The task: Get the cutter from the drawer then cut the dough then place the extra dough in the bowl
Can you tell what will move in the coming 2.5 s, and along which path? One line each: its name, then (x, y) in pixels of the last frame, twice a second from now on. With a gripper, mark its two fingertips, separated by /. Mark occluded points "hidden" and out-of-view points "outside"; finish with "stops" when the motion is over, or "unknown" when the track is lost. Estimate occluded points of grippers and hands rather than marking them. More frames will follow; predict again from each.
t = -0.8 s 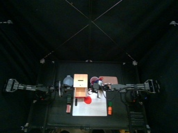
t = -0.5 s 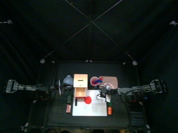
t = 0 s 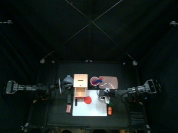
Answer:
left gripper: (73, 85)/(72, 82) (73, 84)/(72, 81) (74, 73)/(70, 69) (77, 73)/(74, 69) (81, 74)/(79, 69) (83, 74)/(82, 69)
right gripper: (99, 97)/(99, 98) (97, 97)/(97, 100) (88, 99)/(89, 104) (84, 99)/(85, 104) (81, 98)/(81, 103) (78, 98)/(78, 103)

